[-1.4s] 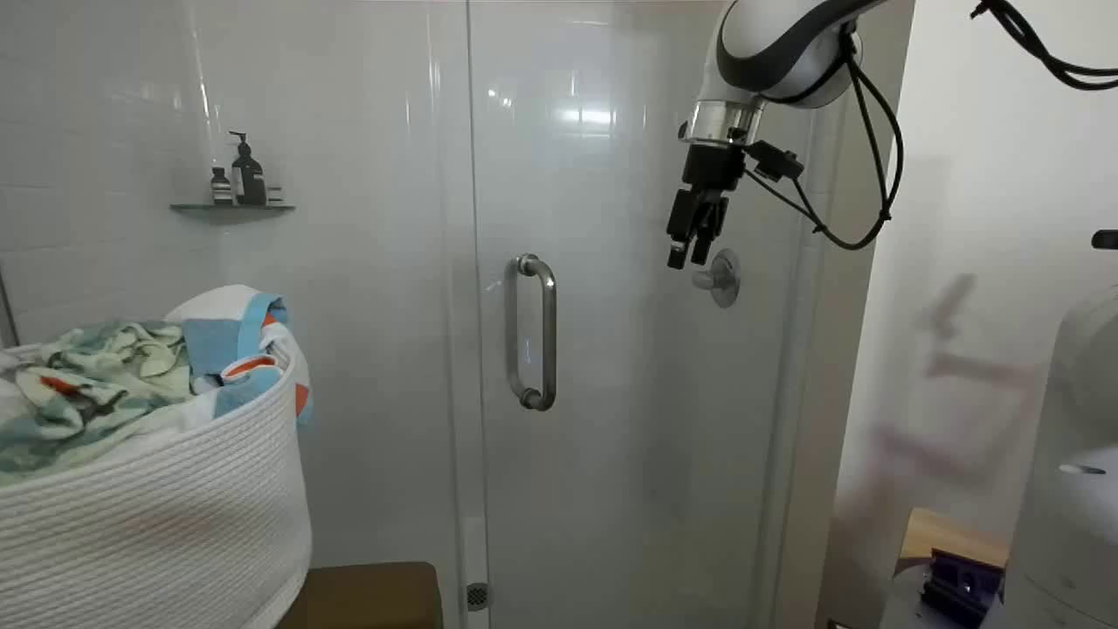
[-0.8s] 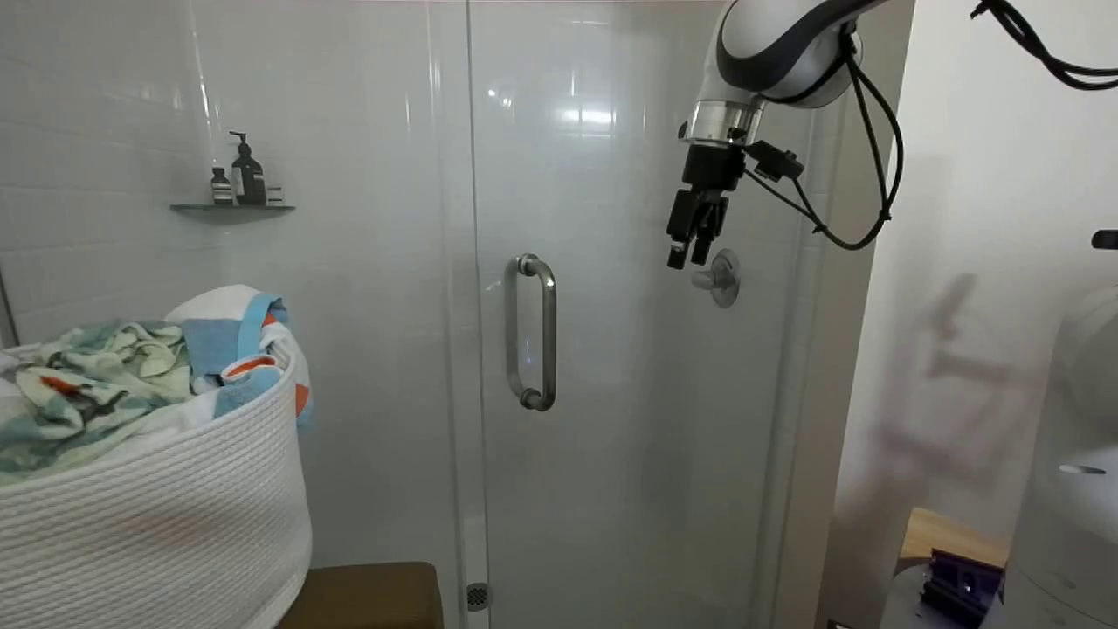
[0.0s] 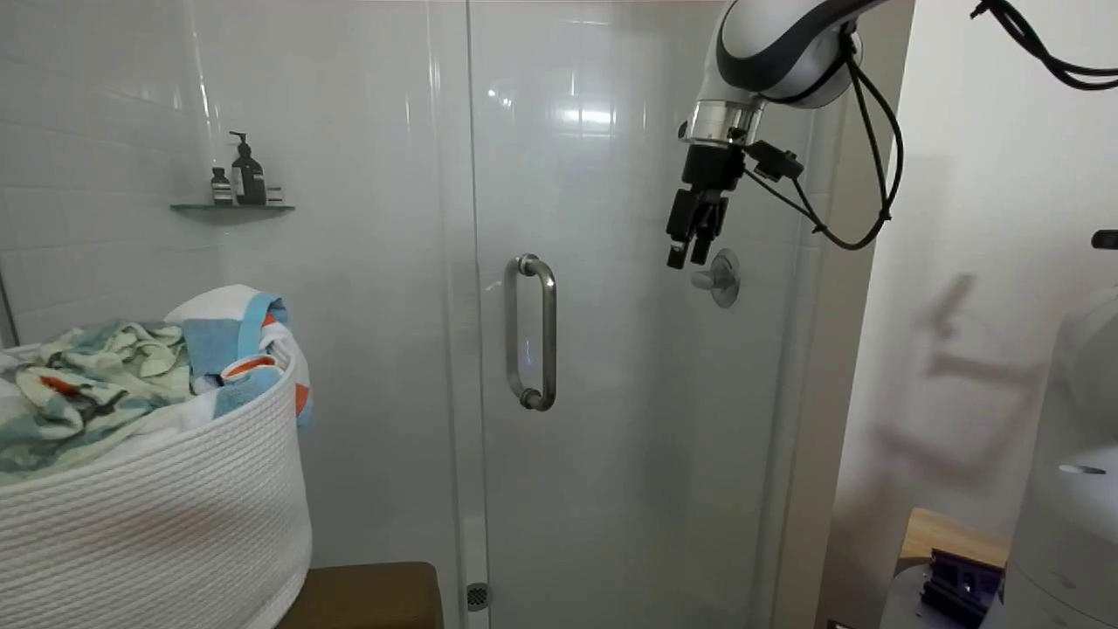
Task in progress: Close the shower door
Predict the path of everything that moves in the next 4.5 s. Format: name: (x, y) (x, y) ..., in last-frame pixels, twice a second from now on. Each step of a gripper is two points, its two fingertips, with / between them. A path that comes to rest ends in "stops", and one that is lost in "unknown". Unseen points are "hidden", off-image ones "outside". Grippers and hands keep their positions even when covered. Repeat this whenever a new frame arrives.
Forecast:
black robot gripper: (674, 267)/(699, 264) (636, 241)/(663, 237) (609, 225)/(640, 221) (584, 215)/(617, 212) (569, 201)/(602, 201) (564, 209)/(599, 208) (569, 252)/(601, 247) (605, 300)/(633, 295) (635, 299)/(665, 294) (646, 285)/(678, 281)

